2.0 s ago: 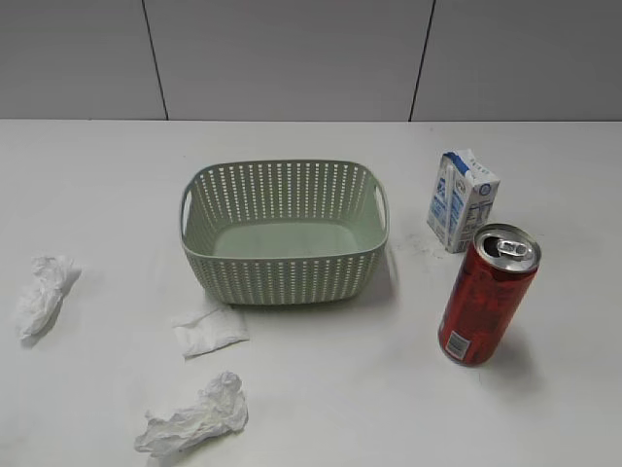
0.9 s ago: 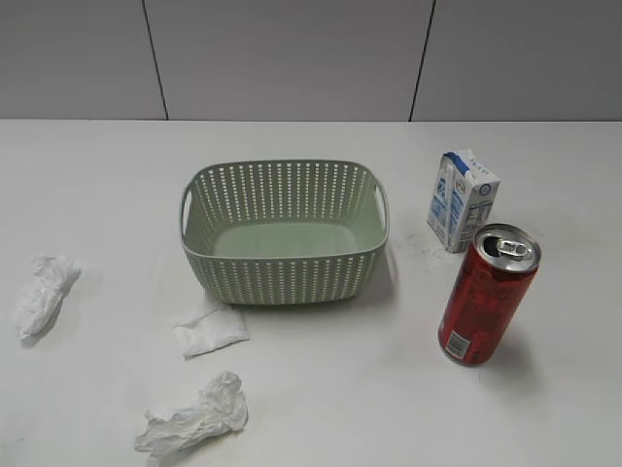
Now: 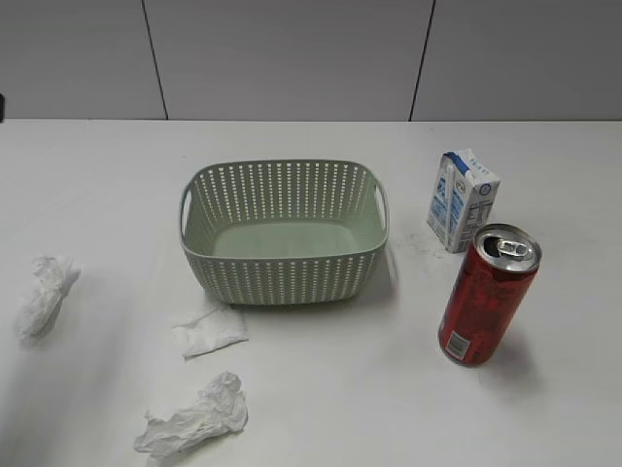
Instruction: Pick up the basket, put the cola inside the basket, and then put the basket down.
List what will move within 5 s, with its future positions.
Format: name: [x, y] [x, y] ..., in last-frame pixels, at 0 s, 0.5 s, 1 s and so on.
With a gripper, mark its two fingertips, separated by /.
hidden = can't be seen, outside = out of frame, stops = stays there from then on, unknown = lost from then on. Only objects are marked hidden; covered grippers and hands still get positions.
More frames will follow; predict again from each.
green perforated basket: [285, 232] [285, 232] [285, 232] [285, 232] [282, 230] [272, 219] [253, 245] [275, 272] stops
red cola can: [489, 295] [489, 295] [489, 295] [489, 295] [489, 295] [489, 295] [489, 295] [489, 295] [489, 295] [489, 295] [455, 239]
robot's left gripper: outside [99, 166]/[154, 168] [160, 213]/[211, 212] [172, 246]/[213, 244] [198, 241]/[198, 241] [184, 220]/[184, 220] [150, 259]/[150, 259] [184, 280]/[184, 280] stops
robot's right gripper: outside outside outside outside outside outside outside [531, 228]/[606, 216] [476, 250]/[551, 244] [455, 276]/[525, 272] [461, 277]/[516, 274]

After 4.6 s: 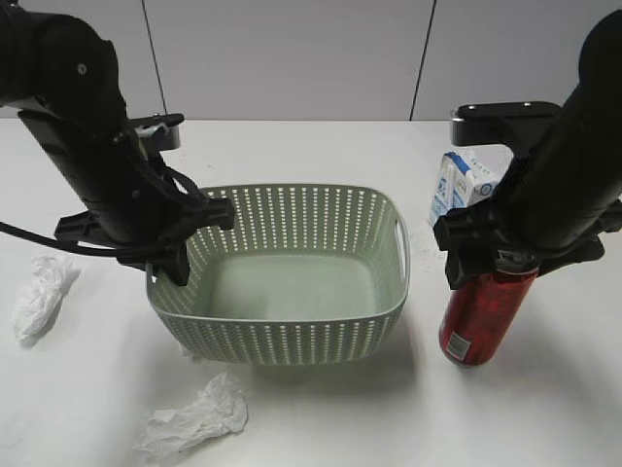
green perforated basket: [279, 273] [279, 273] [280, 273] [279, 273] [276, 275] [279, 271] [285, 266] [291, 260] [316, 241] [323, 245] [324, 247]
red cola can: [489, 295] [447, 224] [405, 154] [361, 154] [316, 242] [312, 251] [315, 244] [319, 238] [341, 216] [348, 222] [348, 225]
robot's left gripper: [184, 280]/[184, 280] [184, 280]/[184, 280] [185, 280]/[185, 280] [184, 279]/[184, 279] [183, 278]/[183, 278] [180, 278]/[180, 278] [184, 283]/[184, 283] [197, 264]/[197, 264] [234, 237]/[234, 237] [234, 250]/[247, 249] [206, 213]/[263, 206]
robot's right gripper: [455, 281]/[521, 277] [463, 261]/[518, 257] [459, 80]/[520, 72] [307, 179]/[359, 160] [287, 235]/[337, 212] [261, 162]/[326, 142] [437, 66]/[499, 62] outside outside outside outside

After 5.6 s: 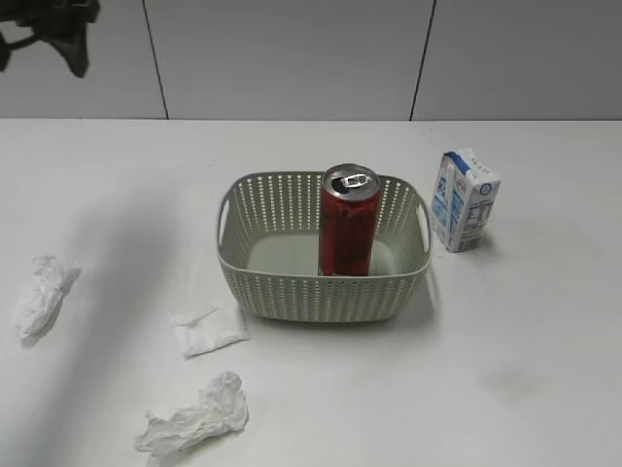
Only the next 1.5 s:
robot's left gripper: [4, 63]/[72, 73] outside outside outside

